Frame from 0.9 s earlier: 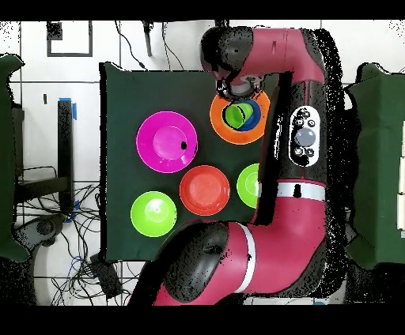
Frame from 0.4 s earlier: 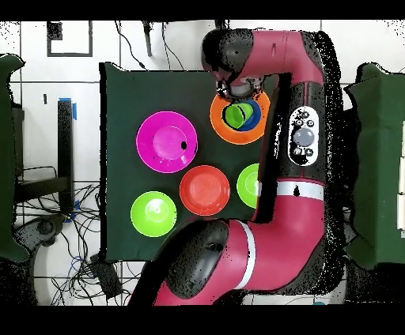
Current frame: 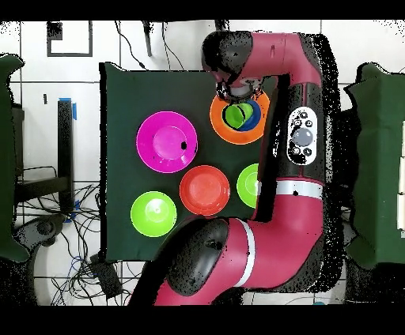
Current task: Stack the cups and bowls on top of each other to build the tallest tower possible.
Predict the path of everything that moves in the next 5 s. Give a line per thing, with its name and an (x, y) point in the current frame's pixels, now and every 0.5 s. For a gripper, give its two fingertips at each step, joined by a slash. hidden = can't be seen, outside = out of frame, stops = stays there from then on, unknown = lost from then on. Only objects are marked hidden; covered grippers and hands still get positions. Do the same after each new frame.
gripper: (240, 99)/(240, 99) (239, 99)/(242, 98) (234, 99)/(248, 97) (233, 98)/(246, 96) (228, 96)/(242, 94) (226, 98)/(240, 96) (225, 111)/(238, 108) (225, 113)/(238, 110) (229, 112)/(241, 109) (234, 112)/(247, 107) (244, 104)/(257, 99)

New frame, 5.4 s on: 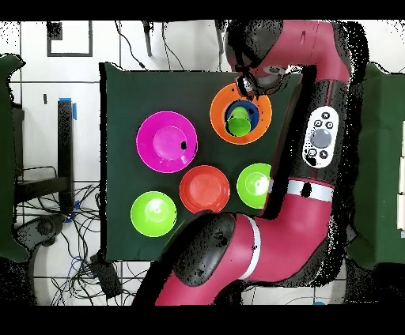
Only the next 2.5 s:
gripper: (254, 97)/(267, 92) (259, 93)/(273, 92) (262, 93)/(275, 97) (258, 90)/(270, 98) (235, 91)/(245, 101) (213, 90)/(222, 101)

